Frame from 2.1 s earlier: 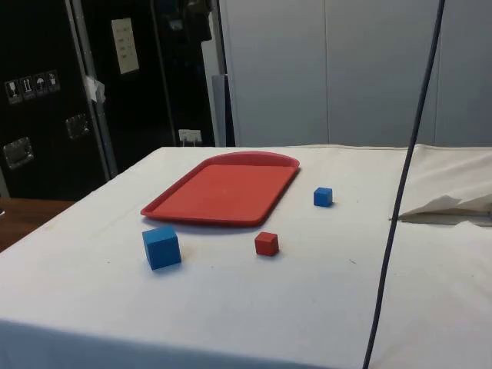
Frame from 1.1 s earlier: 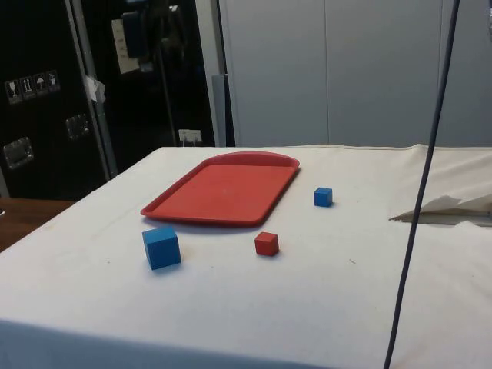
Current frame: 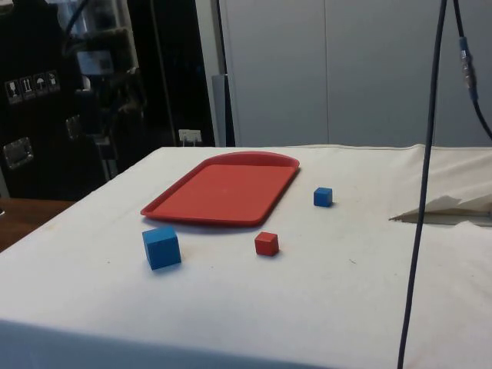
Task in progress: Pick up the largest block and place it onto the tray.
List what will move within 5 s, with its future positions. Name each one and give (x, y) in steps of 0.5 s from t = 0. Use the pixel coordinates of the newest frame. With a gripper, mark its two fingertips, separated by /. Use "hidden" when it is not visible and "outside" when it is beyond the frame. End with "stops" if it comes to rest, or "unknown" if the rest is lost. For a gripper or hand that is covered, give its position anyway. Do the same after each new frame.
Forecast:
large blue cube: (161, 248) (161, 248) (161, 248) (161, 248) (161, 248) (162, 246) (162, 245) (156, 239) (147, 211) (148, 187) (158, 171)
black robot gripper: (107, 159)/(135, 135) (114, 176)/(135, 150) (120, 198)/(135, 171) (135, 221)/(143, 191) (151, 239)/(158, 209) (154, 247)/(160, 223) (157, 255)/(161, 238) (152, 249)/(156, 231) (143, 222)/(148, 204) (143, 198)/(149, 180) (152, 181)/(159, 165)

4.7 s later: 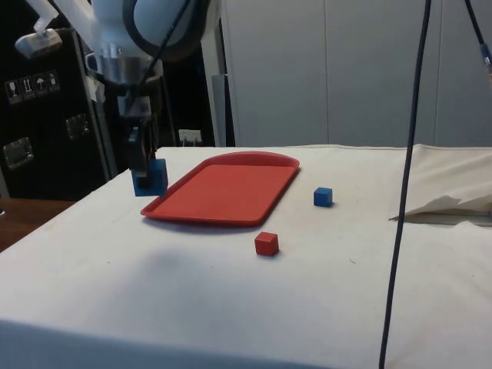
large blue cube: (150, 178) (163, 166) (176, 160) (189, 155) (203, 149) (213, 149) (222, 154) (225, 170) (226, 179) stops
black robot gripper: (144, 188)/(151, 171) (158, 176)/(164, 161) (171, 169)/(177, 154) (185, 163)/(190, 149) (198, 157)/(203, 144) (209, 156)/(214, 144) (218, 161)/(223, 148) (222, 177)/(226, 164) (222, 183)/(227, 167) (220, 182)/(228, 164) (212, 164)/(221, 147)

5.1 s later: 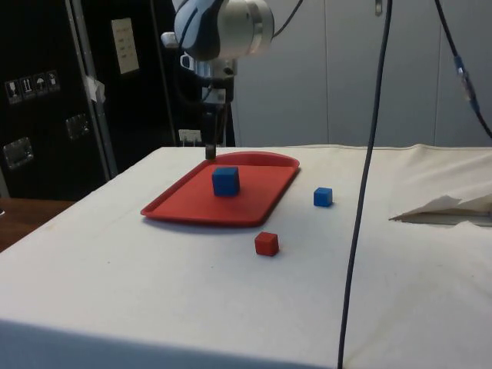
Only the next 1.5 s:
black robot gripper: (211, 160)/(219, 143) (205, 141)/(214, 126) (203, 133)/(209, 118) (206, 133)/(207, 118)

